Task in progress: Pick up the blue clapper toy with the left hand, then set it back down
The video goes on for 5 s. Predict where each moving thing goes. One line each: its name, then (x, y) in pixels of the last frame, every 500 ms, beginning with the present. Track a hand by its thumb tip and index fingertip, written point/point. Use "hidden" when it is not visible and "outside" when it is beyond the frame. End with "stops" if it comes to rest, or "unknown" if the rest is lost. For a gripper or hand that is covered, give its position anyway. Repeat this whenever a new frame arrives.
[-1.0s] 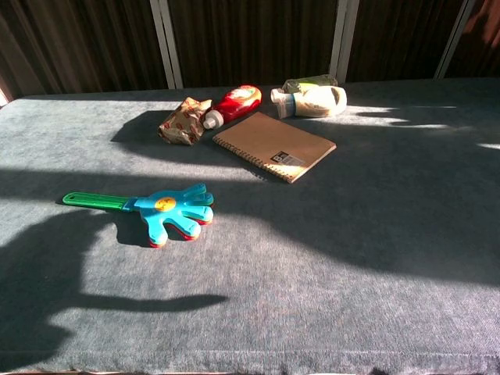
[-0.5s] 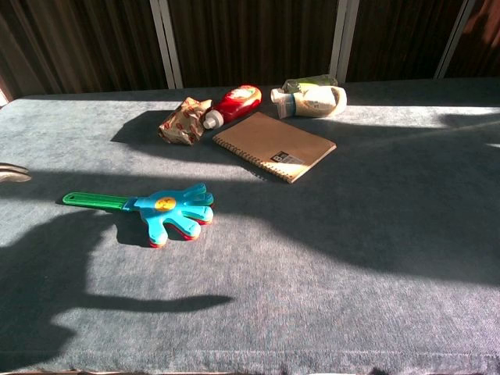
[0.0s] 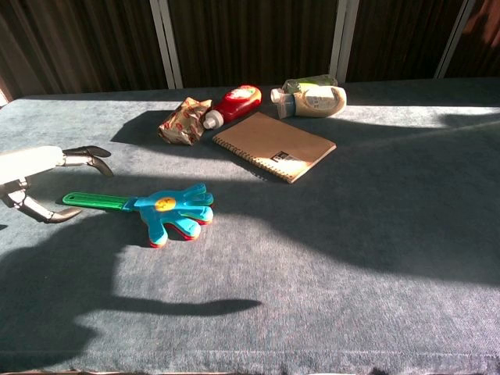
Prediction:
blue hand-shaped clapper toy with green handle: (155, 209) (155, 210) (155, 211) (159, 206) (161, 178) (110, 95) (130, 164) (104, 143) (27, 36) (132, 109) (137, 116)
left robot hand: (81, 209)/(111, 154) (114, 213)/(137, 163) (125, 214)/(145, 165) (127, 209)/(142, 185) (126, 188)/(139, 169) (87, 123)/(94, 108) (97, 179)/(110, 163) (78, 158)/(93, 141) (19, 68)/(33, 49) (94, 135)/(105, 113) (99, 139)/(111, 113)

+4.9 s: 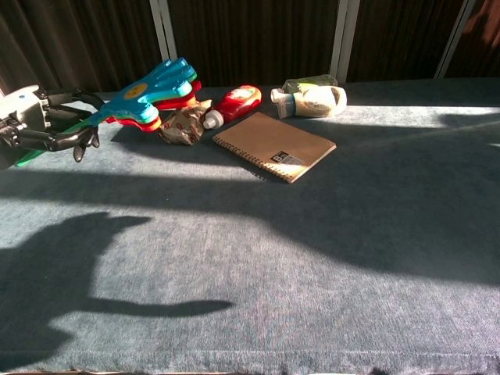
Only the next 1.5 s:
blue hand-shaped clapper toy with green handle: (133, 102) (153, 170) (166, 212) (166, 214)
left robot hand: (95, 130)/(105, 107) (115, 177)/(134, 138) (103, 200)/(130, 142) (67, 192)/(98, 120)

